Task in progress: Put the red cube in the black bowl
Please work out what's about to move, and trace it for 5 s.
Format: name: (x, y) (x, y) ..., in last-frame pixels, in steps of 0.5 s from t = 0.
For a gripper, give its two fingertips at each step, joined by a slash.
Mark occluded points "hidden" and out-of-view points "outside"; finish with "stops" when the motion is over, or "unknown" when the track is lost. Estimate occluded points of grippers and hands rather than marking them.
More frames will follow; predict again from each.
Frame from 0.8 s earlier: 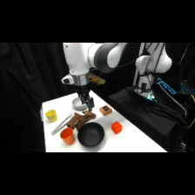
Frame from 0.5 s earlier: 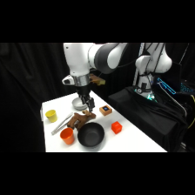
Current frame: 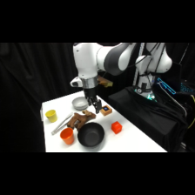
red cube: (117, 128) (117, 128) (117, 128) (117, 128) (117, 128) (117, 128) (117, 128) (117, 128) (116, 124) (113, 118) (107, 115)
gripper: (90, 105)/(97, 113) (100, 106)/(108, 114) (108, 111)/(117, 119) (112, 114)/(121, 123) (113, 118)/(122, 127) (112, 121)/(119, 130) (113, 124)/(120, 133) (114, 127)/(119, 132) (115, 123)/(120, 128) (111, 116)/(115, 121) (106, 113)/(110, 118)

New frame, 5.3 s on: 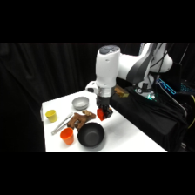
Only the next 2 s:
red cube: (102, 114) (95, 121) (90, 128) (88, 133) (90, 139)
gripper: (101, 113)/(104, 118) (94, 119)/(97, 125) (89, 126)/(92, 132) (86, 127)/(90, 136) (85, 124)/(90, 135)

